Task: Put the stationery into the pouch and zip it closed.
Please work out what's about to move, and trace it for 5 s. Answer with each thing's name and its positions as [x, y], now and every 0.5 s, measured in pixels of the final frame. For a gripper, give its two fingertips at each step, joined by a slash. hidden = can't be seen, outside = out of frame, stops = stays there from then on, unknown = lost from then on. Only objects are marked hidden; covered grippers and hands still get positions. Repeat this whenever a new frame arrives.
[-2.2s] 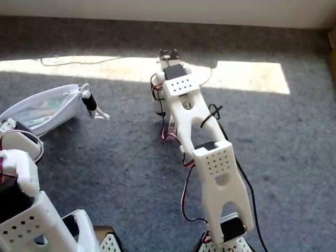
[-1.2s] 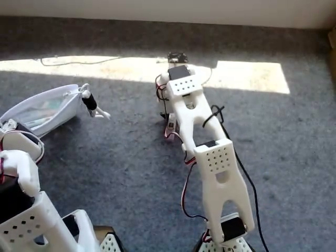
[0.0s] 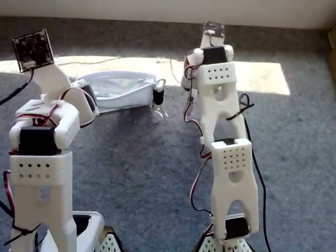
small wrapped eraser: [193, 96] [191, 85] [180, 84] hidden [127, 76] [130, 86] [130, 91] [127, 91] [126, 92] [119, 80] [120, 81]
right gripper: [187, 89]/[200, 90] [186, 77]/[199, 77] [166, 75]/[179, 71] [130, 74]/[144, 64] [111, 74]/[124, 64] [117, 87]/[130, 76] [117, 93]/[129, 82] [114, 94]/[126, 83] [113, 92]/[125, 81] [103, 71]/[113, 61] [107, 68]/[117, 58]

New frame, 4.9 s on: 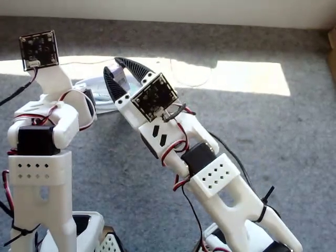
small wrapped eraser: [120, 79] [122, 88] [117, 94] stops
right gripper: [106, 67]/[115, 58] [111, 73]/[125, 57] [123, 84]/[138, 65] [134, 93]/[148, 76] [144, 100]/[159, 87] [151, 105]/[165, 93] stops

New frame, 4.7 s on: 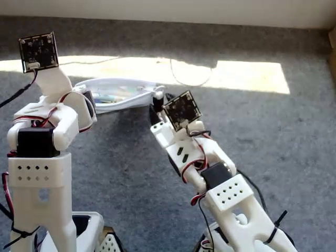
clear zip pouch: [113, 96] [113, 96] [113, 96] [114, 97] [117, 100] [126, 103] [142, 101] [171, 96] [181, 102] [191, 108] [198, 112]
small wrapped eraser: [116, 94] [116, 94] [116, 94] [115, 96] [114, 98] hidden [145, 105] hidden hidden hidden [175, 103]
green and white glue stick: [120, 92] [120, 92] [120, 92] [120, 96] [121, 103] [131, 105] [147, 101] hidden hidden hidden [177, 99]
beige pen: [107, 99] [107, 99] [107, 99] [107, 101] [108, 105] [109, 106] hidden hidden hidden hidden [193, 100]
left gripper: [80, 96]/[83, 98] [80, 96]/[83, 98] [80, 96]/[83, 98] [82, 95]/[85, 98] [88, 95]/[92, 97] [106, 91]/[109, 93] [136, 85]/[140, 87] [188, 103]/[192, 106] [170, 105]/[181, 117] [152, 107]/[171, 129] [147, 113]/[168, 140]
right gripper: [151, 103]/[166, 93] [150, 102]/[164, 94] [149, 101]/[162, 94] [150, 105]/[160, 99] [154, 117]/[162, 112] [159, 130]/[168, 125] [164, 141]/[175, 137] [166, 145]/[178, 139] [172, 142]/[185, 137] [178, 139]/[191, 135] [183, 139]/[197, 135]

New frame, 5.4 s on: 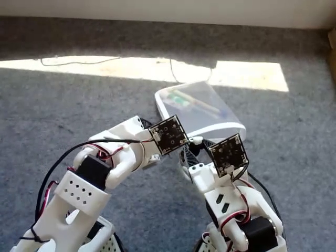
clear zip pouch: [198, 112] [200, 111] [200, 112] [199, 113] [199, 113] [199, 109] [200, 108] [199, 108] [196, 107] [193, 108] [190, 109]
left gripper: [159, 125]/[176, 148] [168, 119]/[184, 147] [175, 121]/[189, 150] [180, 125]/[191, 152] [184, 128]/[192, 150] [186, 129]/[191, 141] [190, 129]/[191, 135] [189, 126]/[190, 132] [184, 123]/[186, 129] [178, 123]/[180, 129] [172, 123]/[175, 128]
right gripper: [186, 144]/[200, 140] [187, 144]/[201, 139] [188, 145]/[202, 140] [188, 145]/[202, 141] [189, 145]/[202, 141] [194, 141]/[208, 137] [206, 130]/[218, 127] [220, 119]/[232, 117] [235, 110]/[247, 109] [239, 110]/[260, 110] [244, 109]/[272, 111]

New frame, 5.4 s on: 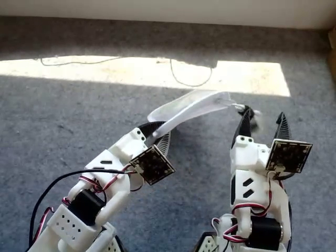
clear zip pouch: [188, 109] [173, 102] [159, 95] [120, 86] [125, 89] [133, 98] [139, 115] [145, 138] stops
small wrapped eraser: hidden hidden hidden hidden hidden hidden [109, 117] hidden [119, 136] stops
green and white glue stick: hidden hidden hidden hidden hidden hidden [110, 116] [117, 127] stops
beige pen: hidden hidden hidden hidden hidden hidden [126, 111] [136, 124] stops
left gripper: [167, 123]/[171, 128] [155, 115]/[158, 121] [142, 106]/[146, 113] [114, 93]/[118, 101] [121, 96]/[125, 105] [131, 105]/[139, 116] [134, 113]/[152, 128] [129, 114]/[158, 134] [111, 108]/[119, 110] [87, 115]/[90, 116] [94, 130]/[97, 131]
right gripper: [248, 109]/[282, 112] [245, 111]/[279, 113] [243, 112]/[276, 114] [242, 112]/[275, 114] [242, 112]/[275, 114] [242, 112]/[275, 114] [242, 112]/[274, 115] [241, 112]/[272, 115] [242, 113]/[247, 113] [245, 119]/[248, 119] [240, 138]/[244, 138]

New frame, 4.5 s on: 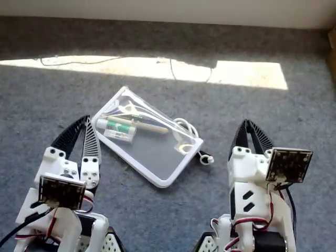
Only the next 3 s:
left gripper: [87, 115]/[90, 116] [94, 130]/[97, 131] [101, 145]/[105, 146] [107, 157]/[111, 158] [107, 159]/[111, 160] [107, 160]/[111, 161] [107, 162]/[111, 163]
right gripper: [245, 119]/[248, 119] [240, 138]/[244, 138] [235, 157]/[239, 157] [231, 173]/[235, 173] [230, 175]/[234, 175] [229, 177]/[234, 177] [229, 179]/[233, 179]

